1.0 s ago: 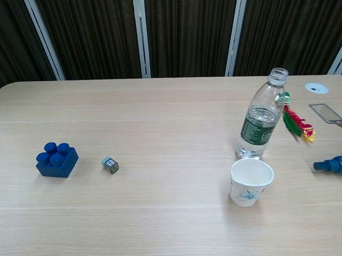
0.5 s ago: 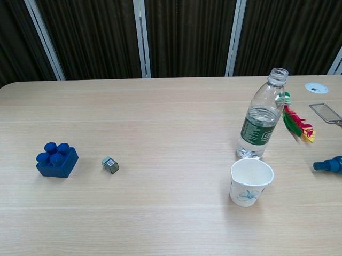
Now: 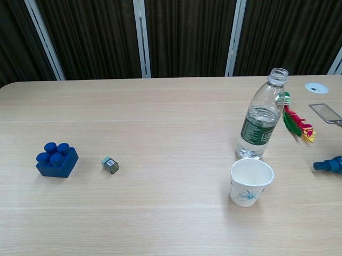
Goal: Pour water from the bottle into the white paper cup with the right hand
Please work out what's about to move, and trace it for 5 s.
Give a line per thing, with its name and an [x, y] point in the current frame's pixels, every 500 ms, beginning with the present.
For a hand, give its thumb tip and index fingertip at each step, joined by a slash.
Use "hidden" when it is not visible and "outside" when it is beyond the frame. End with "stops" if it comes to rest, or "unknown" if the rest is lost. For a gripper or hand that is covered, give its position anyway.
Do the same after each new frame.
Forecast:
clear plastic water bottle with green label: [262, 116] [262, 116] [262, 116] [261, 116] [265, 110] [285, 97] [323, 104] [322, 115] [312, 126] [306, 131] [304, 130]
right robot hand: outside [284, 143]/[259, 94] [270, 141]/[252, 96] [254, 136]/[241, 102] [248, 123]/[247, 109] [268, 112]/[265, 98] [306, 129]/[299, 105] [312, 141]/[299, 110] [305, 148]/[289, 114] [302, 151]/[283, 119] [303, 151]/[281, 119]

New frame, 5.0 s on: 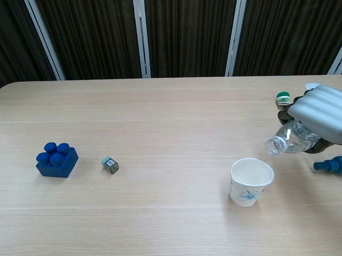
clear plastic water bottle with green label: [304, 130] [302, 127] [303, 123] [303, 123] [300, 122] [291, 112] [281, 110] [279, 111] [279, 117] stops
right robot hand: [303, 151]/[281, 119] [303, 148]/[279, 117] [306, 145]/[280, 114] [305, 145]/[280, 114] [294, 143]/[278, 113] [273, 132]/[272, 112] [261, 122]/[264, 108] [259, 121]/[262, 107] [261, 128]/[262, 107] [268, 135]/[265, 92] [302, 143]/[287, 89]

